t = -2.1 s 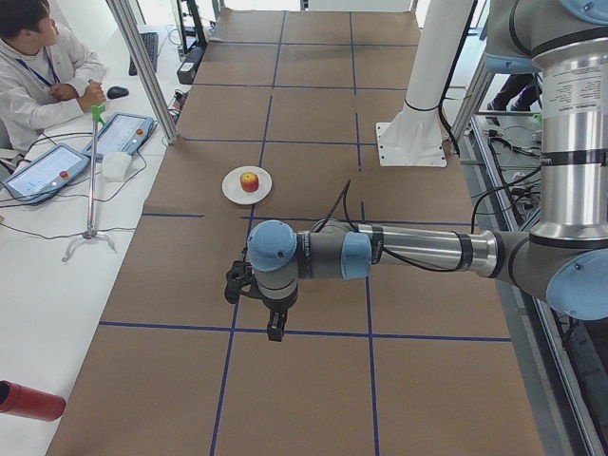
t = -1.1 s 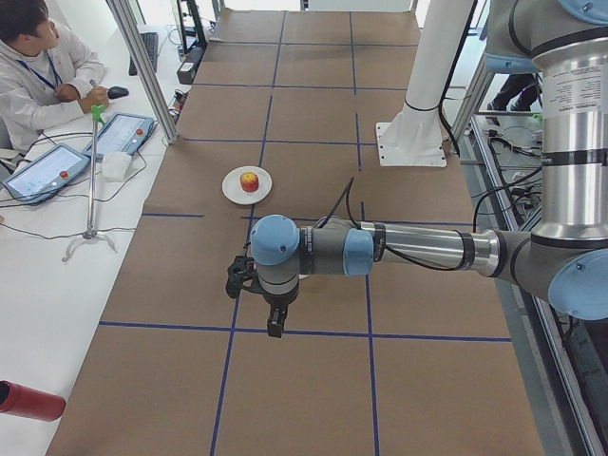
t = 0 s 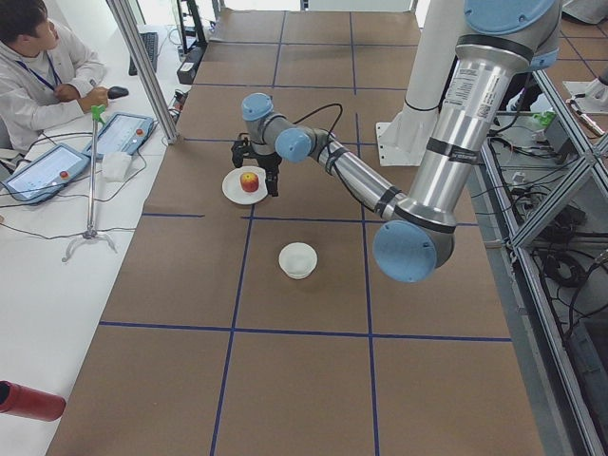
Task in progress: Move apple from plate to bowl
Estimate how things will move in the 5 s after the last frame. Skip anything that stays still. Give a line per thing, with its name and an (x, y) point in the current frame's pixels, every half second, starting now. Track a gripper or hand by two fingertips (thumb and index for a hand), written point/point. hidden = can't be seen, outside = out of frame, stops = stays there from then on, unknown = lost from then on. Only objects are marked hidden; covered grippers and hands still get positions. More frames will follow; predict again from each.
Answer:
red and yellow apple: (249, 181) (249, 181) (249, 181) (249, 181) (252, 180) (259, 178) (266, 175) (284, 212) (301, 248) (298, 254) (296, 256)
seated person's hand, image right: (104, 89)/(108, 99) (104, 89)/(109, 99) (105, 89)/(110, 99) (105, 89)/(110, 99) (105, 89)/(110, 99) (105, 89)/(110, 99) (105, 89)/(110, 99) (103, 86)/(107, 95) (96, 81)/(100, 90) (15, 42)/(7, 39) (16, 40)/(7, 37)
robot's left gripper: (275, 196)/(276, 175) (263, 188)/(264, 171) (253, 187)/(255, 170) (245, 190)/(247, 174) (245, 193)/(246, 179) (244, 189)/(246, 177) (258, 185)/(260, 172) (280, 219)/(284, 205) (292, 257)/(296, 241) (289, 264)/(293, 248) (286, 267)/(290, 251)

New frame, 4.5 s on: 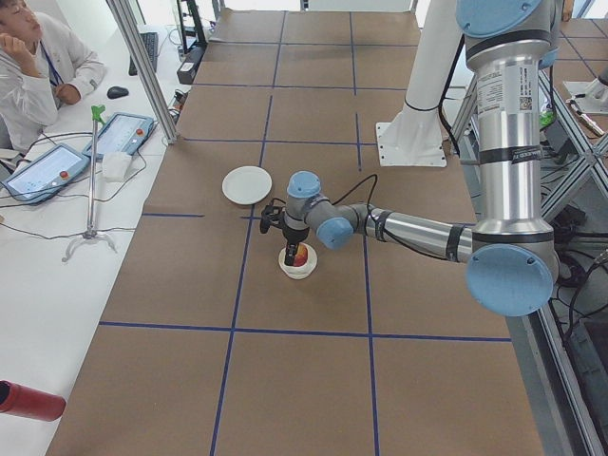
seated person's hand, image right: (11, 40)/(2, 36) (16, 40)/(8, 37) (21, 39)/(13, 38) (45, 52)/(41, 54) (87, 76)/(89, 83) (103, 85)/(108, 94) (103, 85)/(108, 94) (105, 86)/(109, 95) (108, 88)/(110, 96) stops
robot's left gripper: (289, 264)/(293, 248) (286, 268)/(290, 252) (286, 269)/(289, 253) (285, 267)/(288, 250) (285, 267)/(288, 245) (292, 261)/(296, 238) (283, 283)/(292, 257) (276, 337)/(287, 303) (279, 350)/(288, 313) (282, 355)/(289, 317) (282, 343)/(291, 308)

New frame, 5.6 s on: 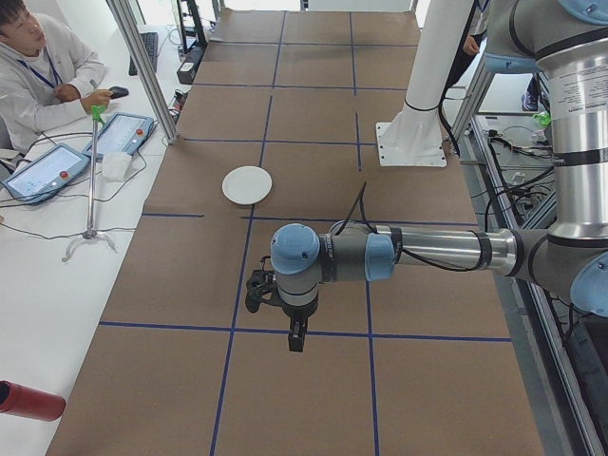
seated person's hand, image right: (110, 91)/(110, 99) (110, 91)/(110, 99) (103, 83)/(103, 89) (82, 62)/(85, 63) (60, 40)/(66, 36) (51, 37)/(59, 30) (65, 69)/(74, 64) (78, 101)/(90, 97) (84, 105)/(95, 103) (89, 105)/(98, 105) (92, 105)/(100, 106)
background person's hand, image left: (478, 47)/(474, 54) (493, 108)/(490, 117) (502, 151)/(500, 159) (497, 157)/(497, 164) (492, 164)/(495, 169) (488, 169)/(493, 173) stops
background person's hand, image right: outside outside (515, 127)/(519, 132) (527, 138)/(532, 140) (539, 148)/(546, 148) (546, 155)/(555, 153) stops

